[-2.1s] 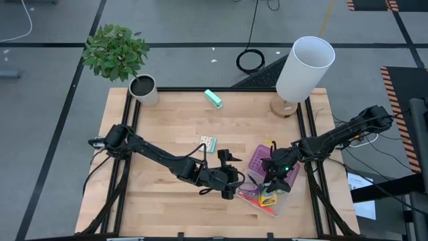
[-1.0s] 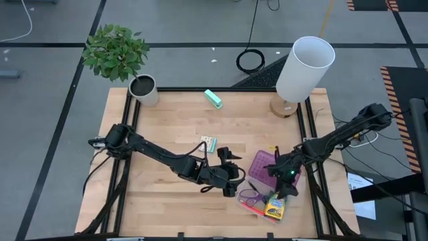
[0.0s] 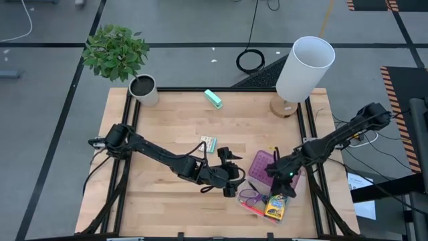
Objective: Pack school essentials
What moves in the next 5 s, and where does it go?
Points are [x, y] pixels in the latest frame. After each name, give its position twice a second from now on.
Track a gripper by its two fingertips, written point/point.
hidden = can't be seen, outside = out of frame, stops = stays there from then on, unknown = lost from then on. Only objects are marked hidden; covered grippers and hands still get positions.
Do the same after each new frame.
robot's left gripper: [242, 158]/[245, 178] [242, 158]/[245, 178] [230, 151]/[235, 170] [213, 145]/[218, 162] [209, 147]/[210, 161] [209, 146]/[211, 158] [209, 146]/[211, 155] [210, 149]/[210, 154] [213, 150]/[213, 154] stops
robot's right gripper: [272, 196]/[271, 192] [278, 200]/[277, 199] [262, 183]/[261, 182] [261, 179]/[260, 177] stops

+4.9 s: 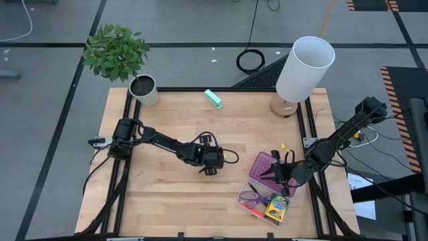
teal calculator: [207, 144] [207, 144] [209, 147] [210, 148] [211, 150] [211, 152] [209, 163] [209, 166] [212, 168] stops
robot's left gripper: [214, 152]/[214, 152] [215, 152]/[215, 152] [216, 154]/[216, 154] [212, 154]/[213, 157] [209, 141]/[210, 144] [208, 146]/[208, 146] [209, 160]/[209, 160] [207, 160]/[207, 160] [208, 162]/[208, 163] stops
robot's right gripper: [261, 178]/[260, 176] [261, 178]/[260, 176] [255, 172]/[255, 170] [235, 164]/[236, 159] [225, 165]/[224, 161] [219, 165]/[217, 162] [223, 166]/[221, 162] [220, 168]/[217, 163] [220, 173]/[215, 166] [218, 171]/[213, 165] [217, 169]/[214, 166]

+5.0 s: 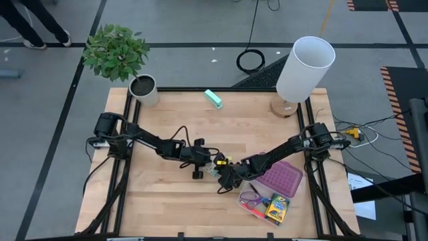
teal calculator: [213, 169] [213, 169] [213, 169] [213, 169] [213, 169] [213, 167] [212, 165] [211, 165] [210, 164] [209, 162] [209, 160]
robot's left gripper: [209, 163]/[209, 164] [209, 163]/[209, 164] [208, 162]/[208, 163] [208, 162]/[208, 163] [210, 159]/[210, 162] [208, 156]/[208, 164] [205, 167]/[205, 176] [209, 168]/[208, 177] [212, 168]/[211, 175] [212, 171]/[211, 173] [212, 170]/[212, 170]

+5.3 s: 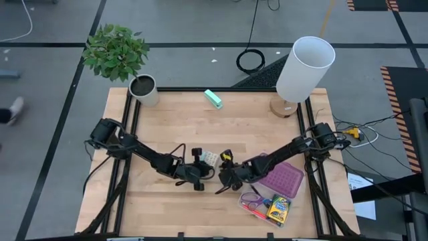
teal calculator: [208, 159] [208, 160] [208, 161] [209, 162] [207, 165] [205, 169] [203, 171] stops
robot's left gripper: [213, 167]/[213, 167] [211, 167]/[211, 167] [206, 166]/[206, 170] [206, 162]/[206, 163] [203, 168]/[203, 168] [201, 173]/[201, 173] [195, 171]/[195, 171] [195, 169]/[195, 169] [192, 169]/[192, 169] [188, 169]/[188, 169] [189, 169]/[189, 169]

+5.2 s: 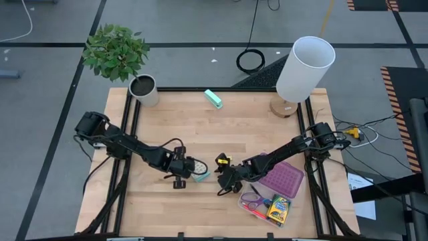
robot's right gripper: [217, 176]/[215, 171] [214, 177]/[211, 171] [214, 177]/[209, 169] [212, 175]/[207, 168] [211, 175]/[206, 168] [210, 172]/[205, 166] [209, 172]/[204, 166] [209, 174]/[203, 166] [207, 172]/[201, 163] stops

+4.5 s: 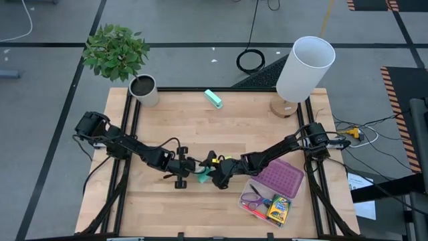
teal calculator: [203, 171] [203, 171] [203, 170] [203, 169] [203, 168] [203, 167] [202, 165] [201, 163] stops
robot's left gripper: [192, 170]/[192, 170] [193, 169]/[193, 169] [194, 169]/[194, 169] [195, 169]/[195, 169] [198, 169]/[198, 169] [199, 169]/[199, 169] [200, 162]/[200, 168] [199, 164]/[201, 176] [201, 164]/[202, 170] [201, 166]/[201, 167] [202, 168]/[202, 168]
robot's right gripper: [205, 173]/[199, 164] [206, 172]/[200, 163] [205, 172]/[201, 168] [205, 172]/[202, 168] [206, 172]/[202, 166] [205, 170]/[204, 169] [205, 168]/[205, 168] [205, 166]/[205, 166] [204, 164]/[204, 163] [205, 166]/[203, 162] [207, 168]/[203, 161]

